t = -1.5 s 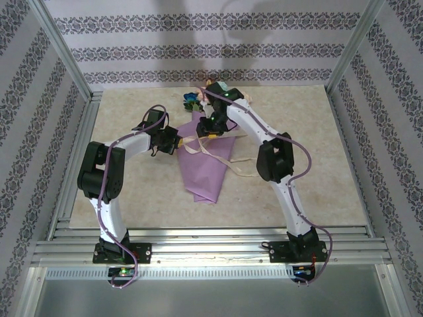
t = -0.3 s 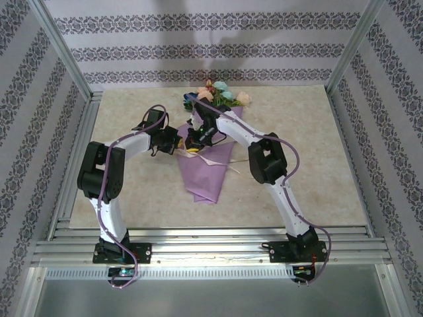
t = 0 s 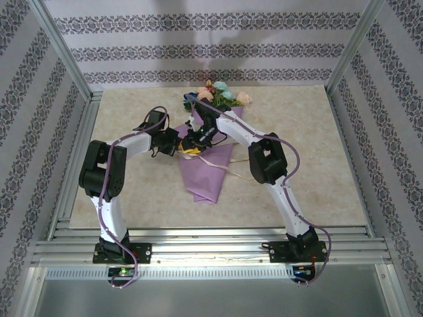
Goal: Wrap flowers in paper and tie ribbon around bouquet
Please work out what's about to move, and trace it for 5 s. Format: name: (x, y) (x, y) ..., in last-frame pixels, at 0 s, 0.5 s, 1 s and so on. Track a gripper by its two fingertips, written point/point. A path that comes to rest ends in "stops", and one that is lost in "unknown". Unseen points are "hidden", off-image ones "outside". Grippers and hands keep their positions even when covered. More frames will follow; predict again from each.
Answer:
robot's left gripper: (181, 144)/(181, 143) (183, 144)/(183, 144) (182, 143)/(182, 143) (176, 147)/(180, 138) (174, 153)/(175, 150) (178, 154)/(181, 148) (178, 157)/(181, 151) (179, 156)/(179, 156) (175, 157)/(175, 157) (177, 151)/(181, 145) (178, 156)/(183, 149)

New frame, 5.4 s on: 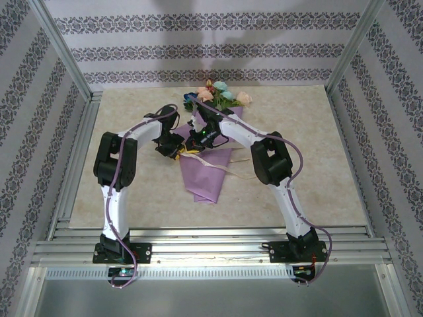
flower bouquet in purple paper: (210, 141) (210, 141) (210, 141) (210, 141) (211, 140) (213, 139) (213, 139) (213, 139) (214, 139) (216, 137) (221, 135)
cream ribbon: (217, 159) (220, 160) (221, 162) (221, 162) (213, 155) (205, 149) (207, 147) (211, 147) (212, 146) (214, 146) (221, 147)
robot's left gripper: (178, 157)/(180, 154) (178, 156)/(178, 156) (179, 157)/(179, 157) (179, 156)/(179, 156) (168, 144)/(168, 144) (134, 146)/(134, 146) (132, 164)/(137, 153) (178, 164)/(181, 150) (181, 158)/(181, 156) (164, 151)/(164, 150) (167, 147)/(167, 147)
robot's right gripper: (187, 151)/(188, 151) (193, 150)/(199, 151) (205, 146)/(211, 151) (205, 150)/(207, 152) (221, 136)/(221, 136) (245, 138)/(245, 138) (252, 141)/(252, 142) (251, 141)/(251, 141) (250, 140)/(250, 141) (271, 138)/(271, 138) (283, 141)/(283, 141)

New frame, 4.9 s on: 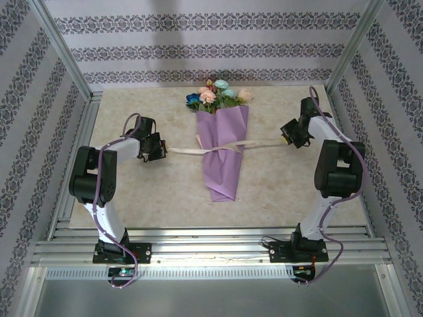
flower bouquet in purple paper: (221, 135) (221, 135) (221, 135) (221, 135) (221, 133) (223, 129) (220, 129) (217, 129) stops
cream ribbon: (221, 147) (223, 149) (223, 149) (223, 149) (221, 145) (223, 147) (221, 147) (217, 148) (213, 148) (211, 149) (214, 148)
robot's left gripper: (166, 148)/(166, 148) (174, 154)/(174, 144) (196, 162)/(196, 150) (199, 157)/(199, 157) (186, 142)/(186, 142) (165, 143)/(165, 143) (158, 140)/(158, 140) (150, 139)/(149, 137) (188, 149)/(187, 135) (195, 147)/(195, 147) (196, 144)/(196, 144)
robot's right gripper: (284, 139)/(285, 139) (272, 141)/(277, 150) (245, 137)/(247, 148) (246, 143)/(246, 144) (259, 138)/(259, 138) (284, 149)/(284, 150) (286, 149)/(286, 150) (292, 149)/(292, 153) (244, 141)/(245, 155) (226, 144)/(226, 144) (237, 142)/(237, 142)

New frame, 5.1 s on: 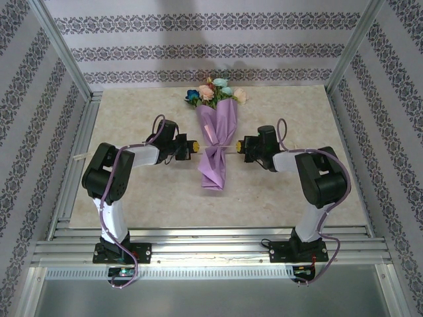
flower bouquet in purple paper: (215, 127) (219, 129) (224, 132) stops
cream ribbon: (215, 147) (215, 150) (215, 153) (215, 153) (215, 153) (215, 153) (221, 151) (229, 148) (235, 147) (237, 147) (238, 146)
robot's left gripper: (196, 146)/(196, 146) (197, 148)/(197, 148) (179, 151)/(180, 146) (175, 147)/(178, 133) (175, 155)/(181, 144) (176, 148)/(180, 137) (179, 148)/(179, 148) (199, 121)/(199, 121) (206, 119)/(206, 119) (216, 124)/(216, 124) (227, 127)/(227, 127)
robot's right gripper: (239, 145)/(239, 145) (243, 148)/(243, 148) (251, 152)/(250, 152) (249, 152)/(249, 152) (249, 152)/(249, 153) (249, 155)/(249, 155) (247, 156)/(247, 156) (280, 129)/(284, 138) (285, 136)/(293, 140) (285, 142)/(295, 143) (290, 140)/(291, 140)

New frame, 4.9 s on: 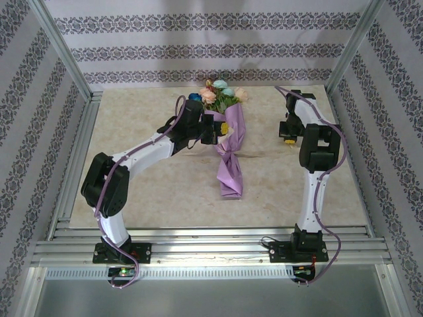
cream ribbon: (237, 147) (245, 141) (231, 119) (220, 131) (211, 143) (210, 151) (209, 158) stops
robot's left gripper: (227, 127)/(227, 127) (229, 128)/(229, 128) (232, 135)/(232, 134) (235, 150)/(235, 150) (239, 154)/(239, 154) (241, 157)/(241, 157) (241, 157)/(241, 157) (220, 130)/(220, 130) (211, 131)/(211, 131) (207, 129)/(207, 129) (206, 128)/(206, 128)
robot's right gripper: (290, 142)/(290, 142) (287, 92)/(288, 92) (229, 69)/(229, 69) (199, 62)/(199, 62) (157, 125)/(158, 125) (167, 159)/(170, 159) (189, 110)/(199, 110) (244, 129)/(247, 130) (200, 162)/(210, 166) (192, 164)/(202, 169) (194, 165)/(194, 165)

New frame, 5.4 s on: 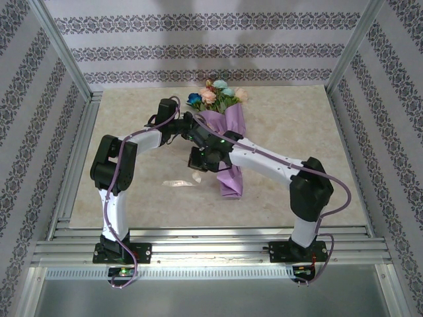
cream ribbon: (206, 159) (218, 159) (228, 158) (229, 156) (228, 155) (227, 156) (226, 159) stops
robot's left gripper: (207, 125)/(207, 125) (209, 127)/(209, 127) (211, 131)/(211, 131) (208, 131)/(208, 131) (203, 131)/(203, 131) (203, 137)/(203, 137) (204, 140)/(204, 140) (204, 141)/(204, 141) (204, 142)/(204, 142) (205, 144)/(205, 142) (202, 154)/(207, 146)
robot's right gripper: (195, 166)/(196, 166) (235, 168)/(236, 168) (251, 154)/(252, 154) (256, 147)/(256, 147) (259, 149)/(259, 149) (258, 142)/(258, 142) (257, 144)/(266, 145) (236, 142)/(240, 149) (231, 139)/(233, 146) (235, 145)/(235, 146) (235, 156)/(235, 156)

